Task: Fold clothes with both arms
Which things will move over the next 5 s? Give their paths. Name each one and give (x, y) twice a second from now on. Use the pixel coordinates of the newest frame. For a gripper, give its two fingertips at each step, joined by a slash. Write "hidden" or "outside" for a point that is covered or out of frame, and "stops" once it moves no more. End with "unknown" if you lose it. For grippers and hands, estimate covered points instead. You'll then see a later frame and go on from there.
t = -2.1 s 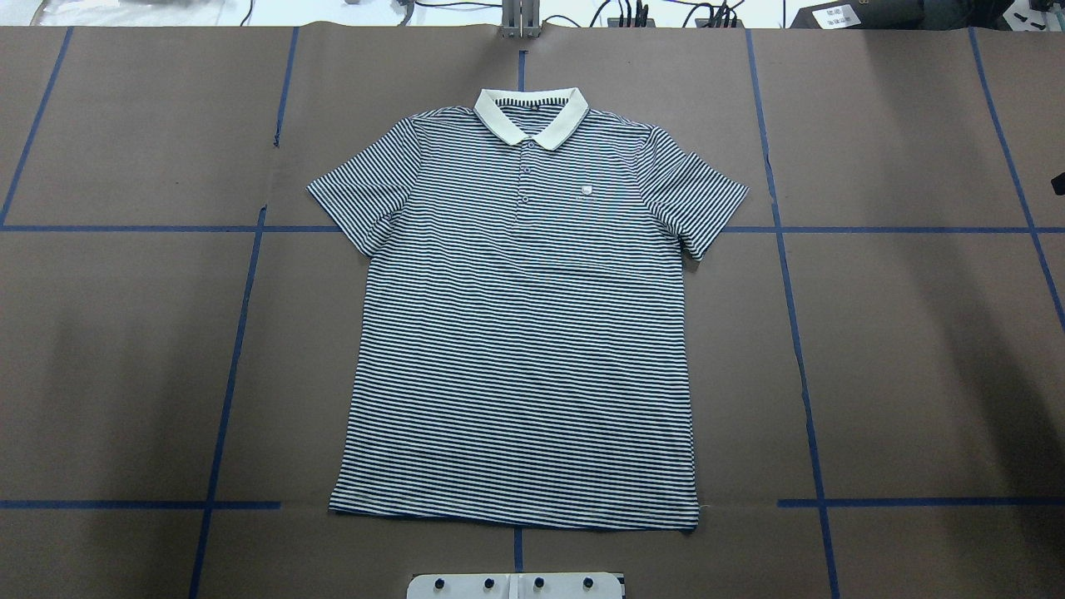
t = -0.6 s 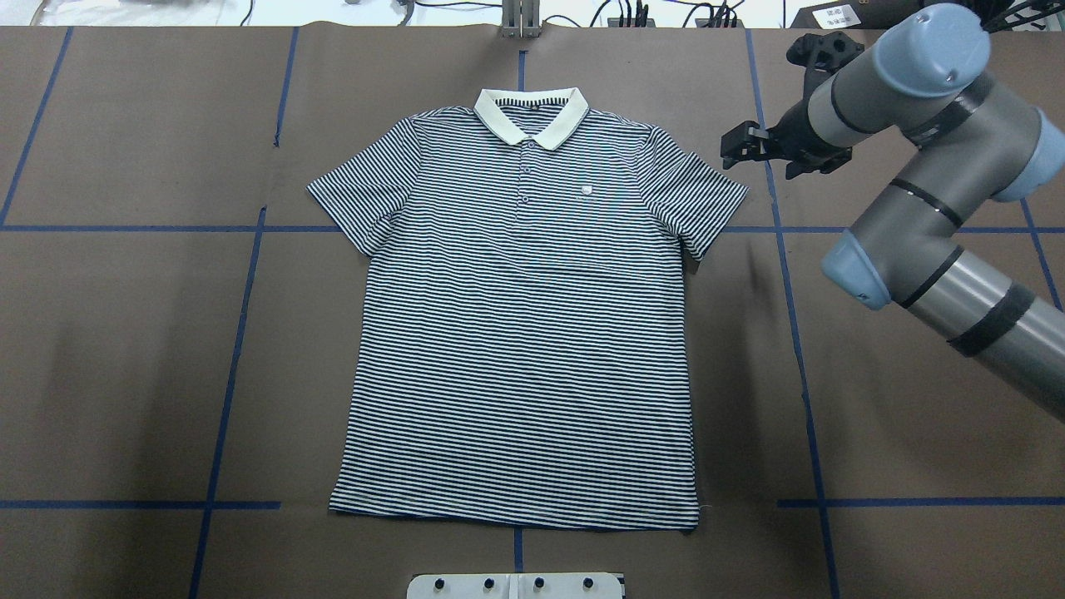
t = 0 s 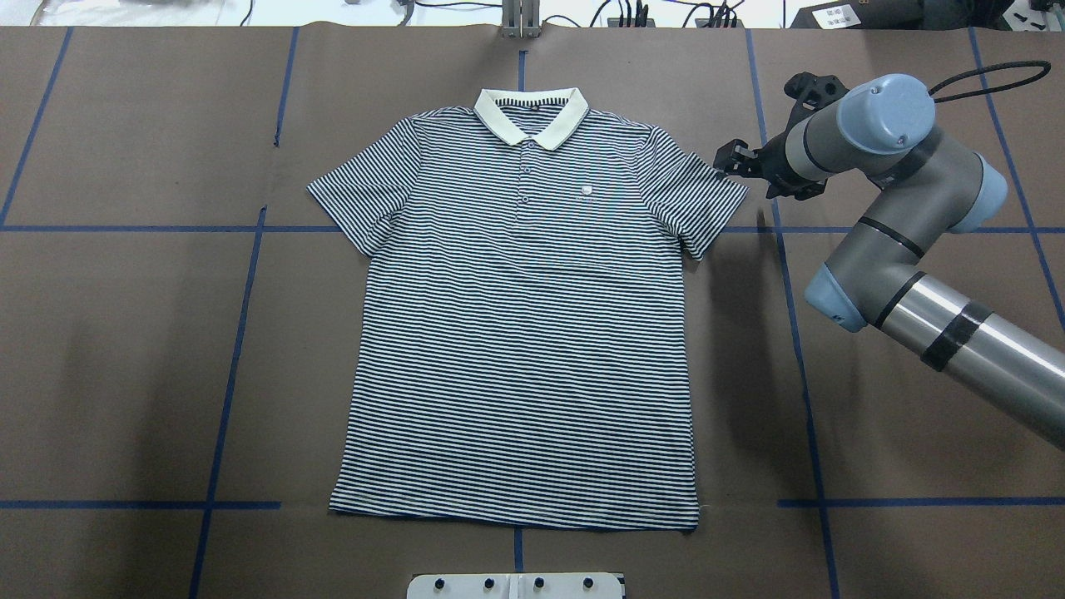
robot's left gripper: outside outside outside outside outside outside (166, 168)/(219, 165) (290, 183)/(337, 181) (301, 189)/(342, 188) (319, 187)/(334, 186) (358, 167)/(358, 167)
robot's right gripper: (718, 173)/(765, 191) (727, 184)/(762, 197) (733, 183)/(747, 189) (693, 183)/(693, 183) (596, 166)/(596, 166) (586, 150)/(597, 154) (599, 121)/(648, 143) (677, 128)/(731, 149) (683, 131)/(737, 152) stops

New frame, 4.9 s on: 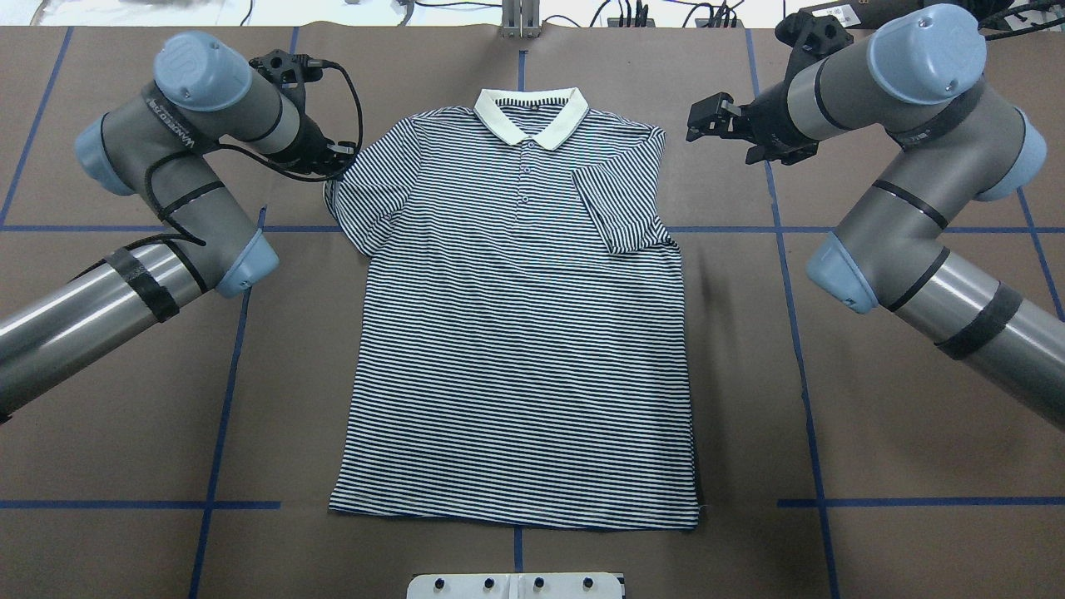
robot's left gripper: (344, 174)/(345, 174) (426, 166)/(426, 166) (455, 161)/(457, 161) (464, 211)/(508, 198) (417, 274)/(468, 259) (405, 284)/(457, 269) (398, 288)/(451, 273) (398, 288)/(451, 273) (397, 290)/(451, 275) (403, 344)/(458, 325) (353, 451)/(411, 432)
robot's right gripper: (689, 135)/(743, 156) (693, 138)/(747, 159) (697, 142)/(751, 161) (673, 182)/(726, 210) (667, 370)/(725, 400) (669, 488)/(721, 518) (656, 502)/(699, 526) (661, 500)/(697, 520) (669, 498)/(689, 510) (673, 498)/(674, 499) (672, 483)/(674, 484)

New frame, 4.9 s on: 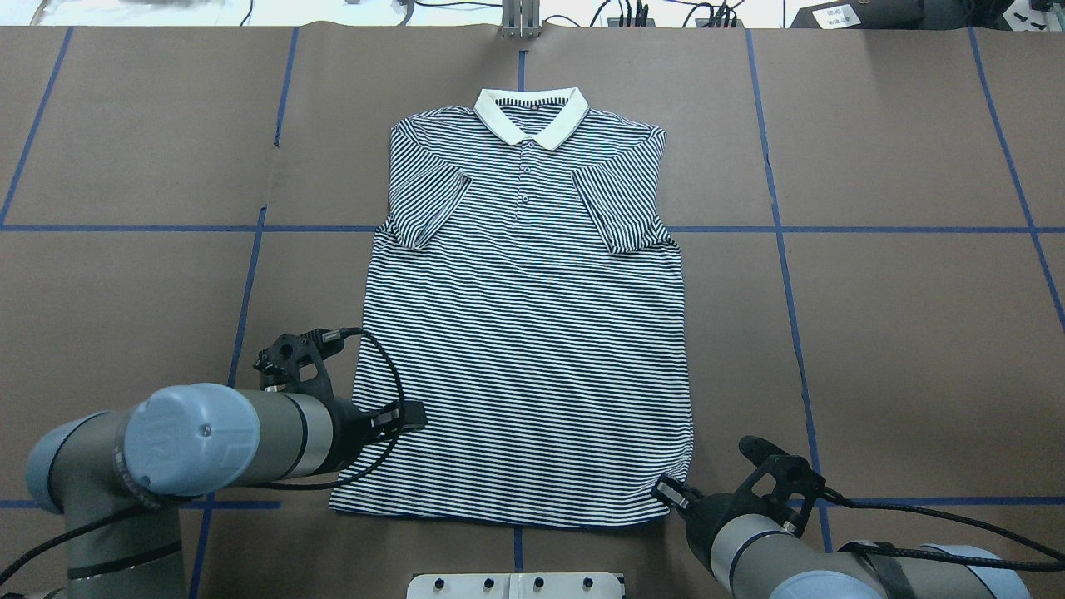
striped polo shirt: (522, 319) (522, 319) (522, 319) (522, 319) (522, 319) (522, 319) (526, 341) (525, 328) (524, 286) (522, 250) (519, 235)
robot's left gripper: (367, 436)/(424, 416) (331, 489)/(389, 469) (323, 517)/(378, 499) (325, 519)/(369, 504) (331, 513)/(365, 502) (354, 501)/(355, 501) (355, 543)/(356, 543) (363, 529)/(364, 528) (394, 328)/(394, 328) (379, 207)/(380, 207) (365, 159)/(366, 159)
robot's right gripper: (672, 486)/(674, 487) (672, 479)/(674, 480) (671, 478)/(672, 479) (672, 478)/(673, 479) (673, 478)/(674, 479) (674, 475)/(675, 476) (713, 486)/(715, 487) (718, 458)/(719, 459) (648, 308)/(649, 309) (659, 185)/(660, 185) (654, 152)/(655, 152)

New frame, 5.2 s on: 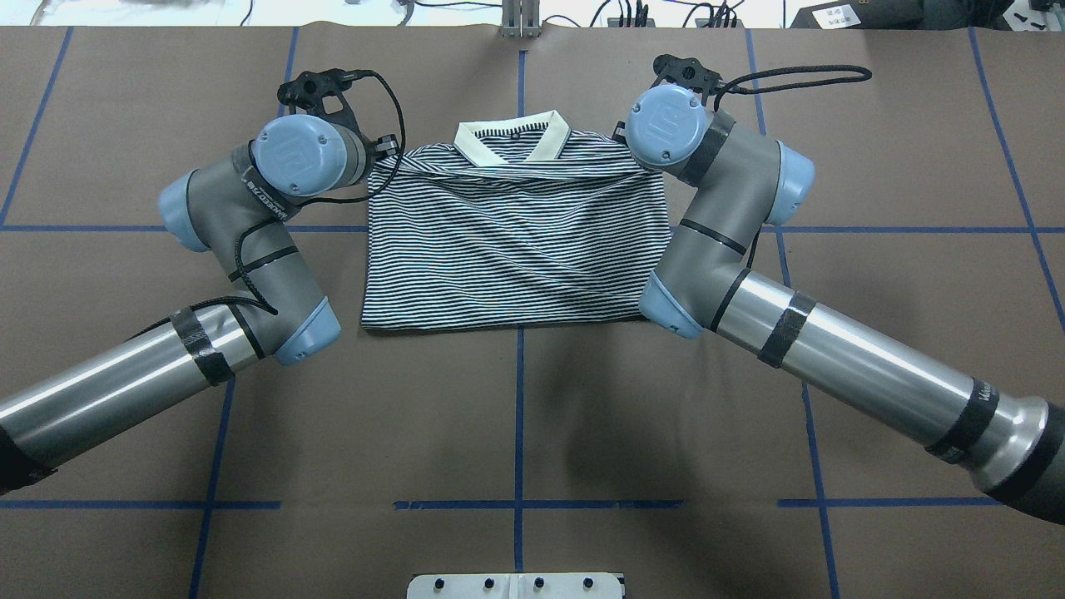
striped polo shirt: (517, 231) (517, 231) (517, 231) (517, 231) (517, 231) (517, 231) (535, 264) (582, 353) (614, 414) stops
robot's left gripper: (369, 158)/(370, 158) (366, 163)/(381, 158) (357, 191)/(375, 183) (357, 199)/(375, 190) (356, 201)/(374, 192) (356, 204)/(374, 195) (356, 207)/(374, 198) (359, 207)/(377, 198) (372, 207)/(390, 199) (401, 283)/(421, 272) (401, 399)/(432, 385)
robot's right gripper: (653, 152)/(654, 153) (635, 142)/(648, 147) (636, 189)/(662, 202) (646, 274)/(673, 289) (658, 304)/(685, 318) (670, 311)/(678, 316) (676, 316)/(676, 316) (703, 456)/(704, 457) outside (688, 478)/(739, 501) (671, 339)/(729, 372)

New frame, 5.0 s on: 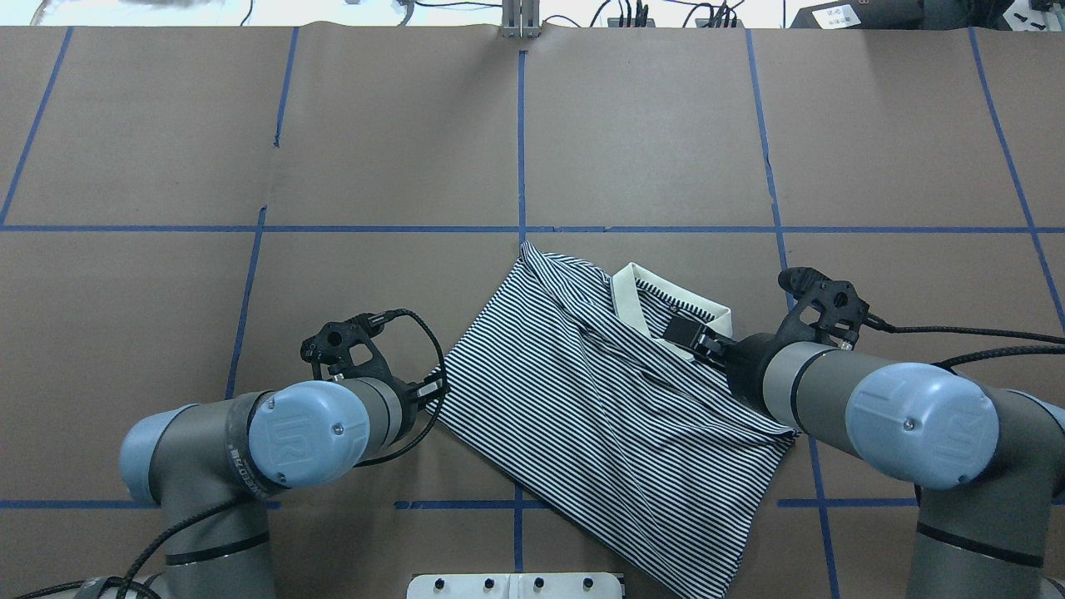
striped polo shirt: (614, 414) (613, 413) (612, 411) (556, 374) (487, 315) (451, 276) (443, 266) stops
robot's left gripper: (401, 402)/(432, 388) (415, 412)/(443, 399) (420, 374)/(420, 374) (381, 297)/(381, 297) (368, 173)/(369, 172) (354, 99)/(359, 97) (320, 153)/(341, 145) (321, 175)/(342, 166) (325, 180)/(345, 171) stops
robot's right gripper: (670, 336)/(728, 369) (666, 313)/(723, 344) (666, 311)/(723, 342) (659, 307)/(716, 339) (651, 299)/(709, 332) (646, 301)/(703, 333) (544, 305)/(601, 336) (500, 346)/(551, 383) (500, 376)/(540, 408) (499, 386)/(531, 412) (500, 394)/(513, 405)

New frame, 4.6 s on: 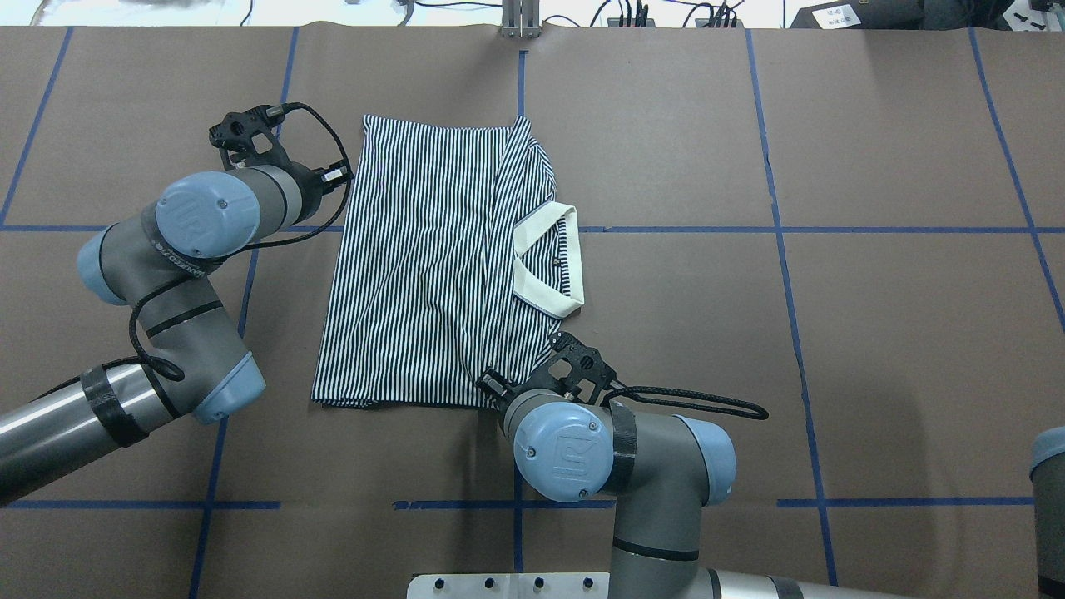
striped polo shirt: (443, 266) (443, 266) (443, 266) (455, 275) (464, 281) (464, 281) (464, 281) (465, 282) (472, 295) (480, 313) (481, 313)
robot's left gripper: (323, 185)/(344, 176) (322, 187)/(342, 178) (327, 190)/(348, 180) (368, 291)/(387, 277) (357, 395)/(382, 376) (345, 446)/(373, 425) (347, 453)/(370, 436) (363, 439)/(363, 439) (365, 437)/(365, 436) (360, 450)/(375, 439) (370, 465)/(395, 447)
robot's right gripper: (498, 387)/(530, 412) (504, 398)/(507, 400) (505, 392)/(505, 392) (535, 394)/(536, 394) (541, 397)/(541, 398) (542, 398)/(542, 398) (542, 397)/(542, 397) (545, 397)/(545, 397) (557, 410)/(557, 410) (566, 430)/(567, 430) (566, 431)/(566, 431)

